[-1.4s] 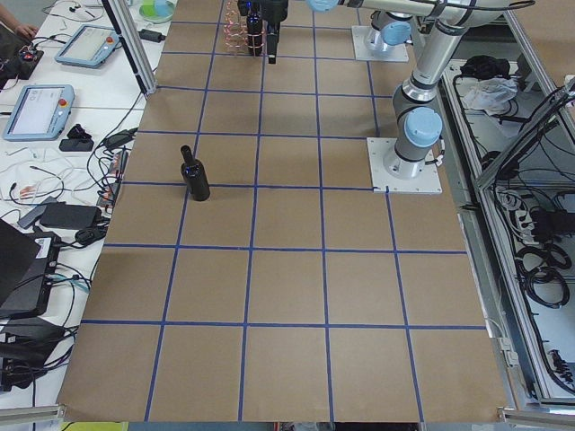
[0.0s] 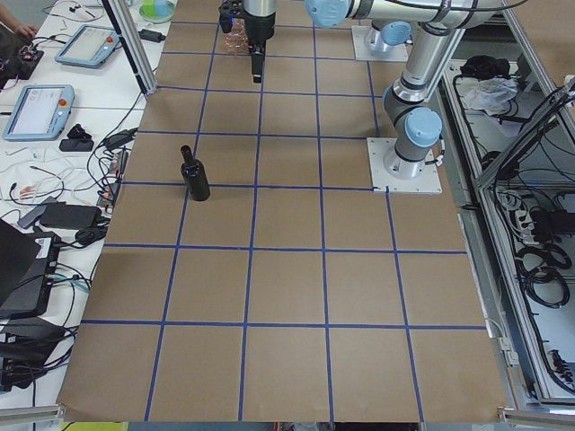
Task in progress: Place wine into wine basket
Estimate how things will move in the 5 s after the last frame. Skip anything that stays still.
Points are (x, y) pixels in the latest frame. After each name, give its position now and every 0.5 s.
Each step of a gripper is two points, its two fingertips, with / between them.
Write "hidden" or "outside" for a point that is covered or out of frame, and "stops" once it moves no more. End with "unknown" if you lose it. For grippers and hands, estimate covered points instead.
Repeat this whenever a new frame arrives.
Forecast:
robot's left gripper: (258, 83)/(260, 62) (233, 113)/(237, 92) (211, 138)/(216, 114) (196, 159)/(200, 135) (186, 165)/(190, 141) (183, 163)/(187, 139) (181, 168)/(185, 144) (182, 168)/(185, 146) (184, 167)/(187, 151) (184, 165)/(186, 154) (185, 164)/(187, 156)

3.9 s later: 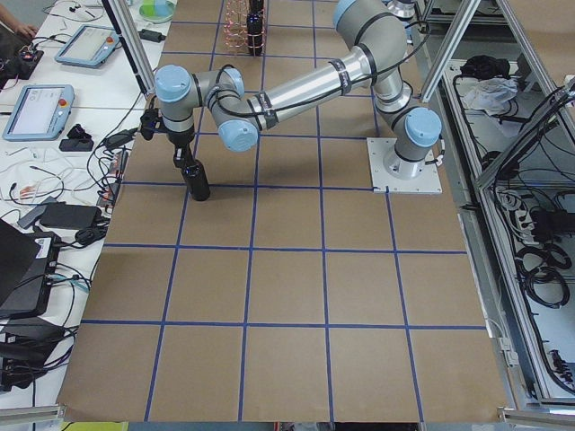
dark wine bottle: (195, 177) (195, 176) (196, 176) (203, 158) (213, 134) (222, 111) (247, 86) (264, 80) stops
robot's left gripper: (184, 167)/(186, 151) (184, 166)/(186, 154) (185, 164)/(186, 156) (186, 159)/(188, 151) (191, 130)/(192, 122) (213, 97)/(213, 89) (239, 70)/(239, 64) (259, 62)/(259, 56) (262, 61)/(262, 60) (259, 58)/(259, 58) (252, 64)/(253, 63)

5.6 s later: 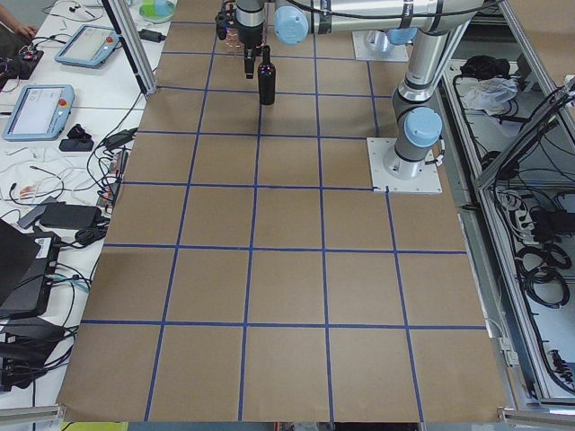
robot's left gripper: (250, 78)/(251, 63) (254, 93)/(251, 73) (261, 102)/(257, 82) (261, 96)/(258, 75) (265, 90)/(261, 69) (265, 89)/(261, 68) (268, 84)/(263, 63) (271, 79)/(269, 60) (270, 77)/(269, 59) stops
robot's right gripper: outside (264, 20)/(266, 7) (259, 42)/(261, 28) (260, 58)/(262, 44) (261, 63)/(263, 49) (264, 65)/(265, 53) (265, 64)/(265, 58) (264, 60)/(264, 54) (265, 30)/(265, 25) outside outside

